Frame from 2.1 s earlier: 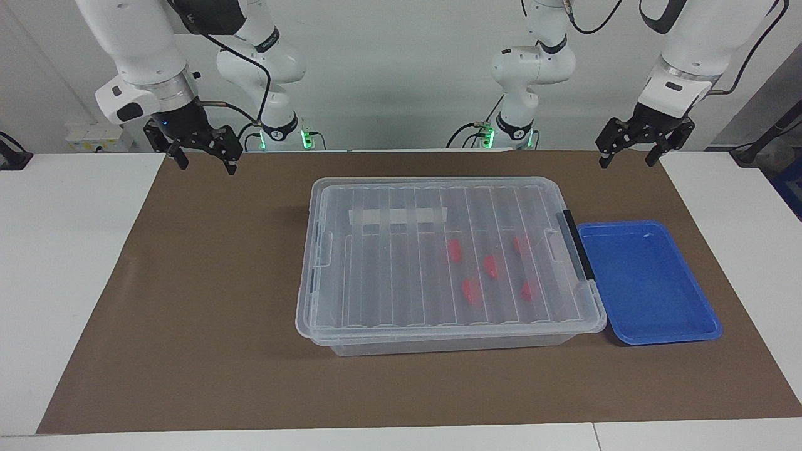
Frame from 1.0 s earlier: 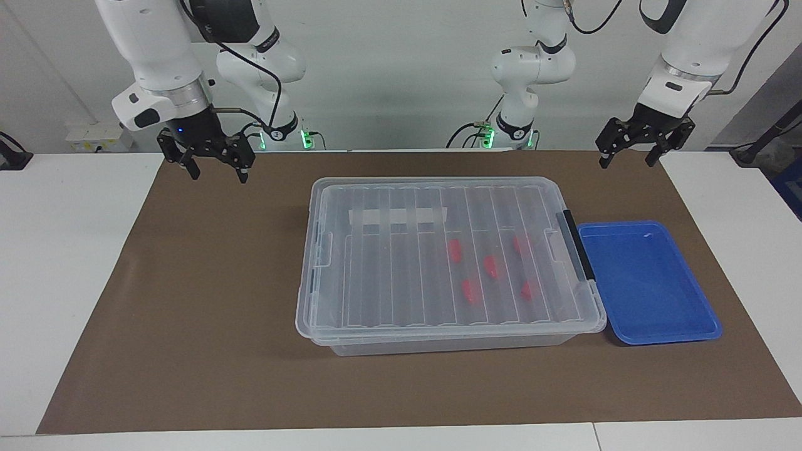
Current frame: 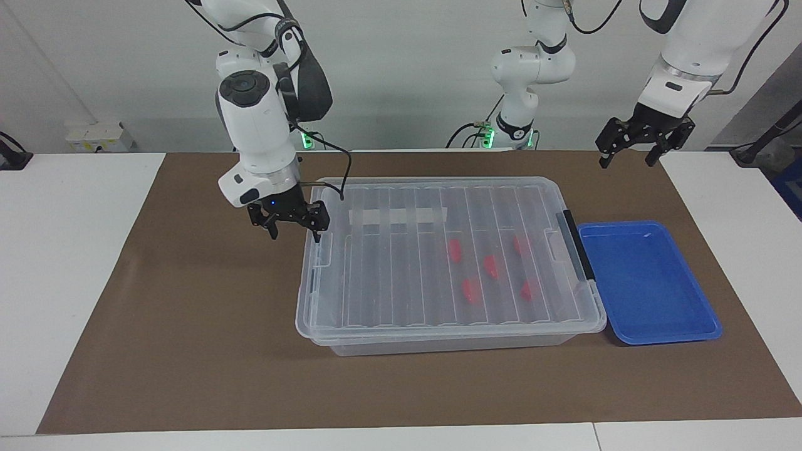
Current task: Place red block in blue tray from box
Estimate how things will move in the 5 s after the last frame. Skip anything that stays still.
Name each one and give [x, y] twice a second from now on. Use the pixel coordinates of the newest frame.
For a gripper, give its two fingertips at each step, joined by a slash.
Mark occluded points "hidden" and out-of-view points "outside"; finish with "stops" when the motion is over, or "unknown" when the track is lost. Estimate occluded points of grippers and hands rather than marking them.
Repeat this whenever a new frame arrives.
clear plastic box lid: [444, 256] [443, 256] [425, 257] [397, 257] [372, 257] [353, 257] [342, 257] stops
robot's left gripper: [606, 165]/[649, 163] [606, 165]/[649, 163] [606, 165]/[649, 163] [606, 165]/[649, 163] [606, 165]/[649, 163] [606, 165]/[649, 163] [606, 165]/[648, 162] [579, 173]/[619, 167] [536, 230]/[571, 222] [501, 265]/[532, 252] [491, 274]/[520, 260]
robot's right gripper: [277, 237]/[316, 240] [277, 240]/[315, 243] [259, 244]/[298, 245] [228, 251]/[268, 247] [206, 254]/[248, 246] [189, 256]/[231, 245] [178, 257]/[221, 244] [192, 249]/[235, 243] [210, 213]/[253, 214] [192, 181]/[238, 183] [191, 176]/[238, 178]

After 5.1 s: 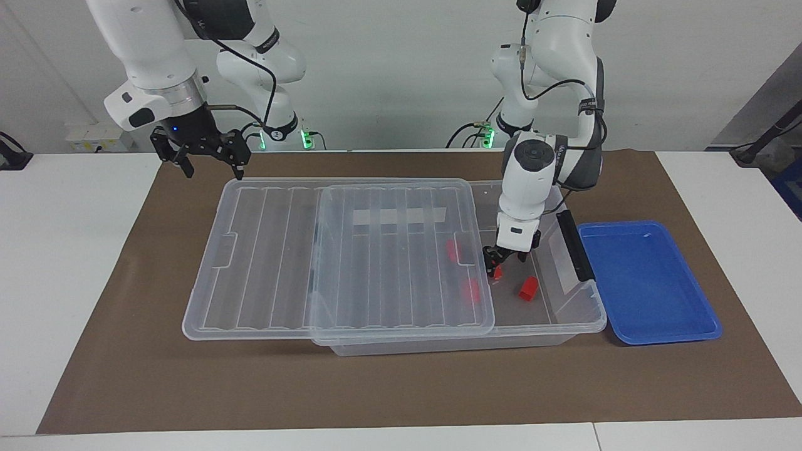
red block: [494, 268] [494, 268] [494, 268] [496, 268] [517, 261] [556, 234] [627, 207] [683, 209] [674, 236] [648, 261] [637, 270]
robot's left gripper: [492, 275]/[520, 261] [489, 279]/[517, 265] [479, 274]/[507, 261] [487, 272]/[499, 267] [505, 265]/[517, 261] [537, 241]/[550, 237] [627, 193]/[642, 192] [677, 203]/[693, 203] [667, 237]/[681, 236] [636, 265]/[648, 265] [630, 271]/[645, 270]
robot's right gripper: [192, 174]/[238, 176] [191, 171]/[236, 173] [187, 168]/[232, 171] [186, 168]/[231, 172] [186, 168]/[231, 171] [186, 168]/[231, 171] [186, 168]/[231, 171] [186, 168]/[232, 171] [191, 194]/[211, 196] [190, 233]/[191, 234] [193, 257]/[193, 257]

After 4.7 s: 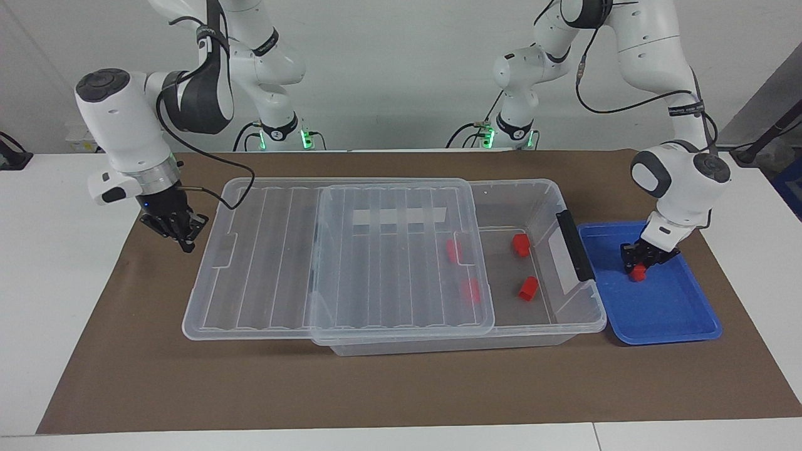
clear plastic box lid: [342, 257] [347, 257] [369, 257] [413, 256] [434, 256] [442, 256] stops
robot's left gripper: [630, 271]/[642, 271] [625, 269]/[652, 268] [649, 208]/[685, 208] [647, 162]/[684, 156] [613, 163]/[651, 155] [600, 160]/[639, 154] [604, 142]/[644, 138] [581, 141]/[623, 138] [592, 148]/[633, 145] [597, 148]/[637, 144] [599, 155]/[641, 151]
robot's right gripper: [189, 248]/[189, 248] [197, 259]/[198, 259] [228, 258]/[228, 258] [274, 252]/[275, 252] [293, 248]/[294, 248] [301, 246]/[301, 246] [307, 244]/[307, 244] [300, 246]/[301, 246] [253, 228]/[260, 228] [198, 200]/[239, 202] [174, 160]/[221, 164]

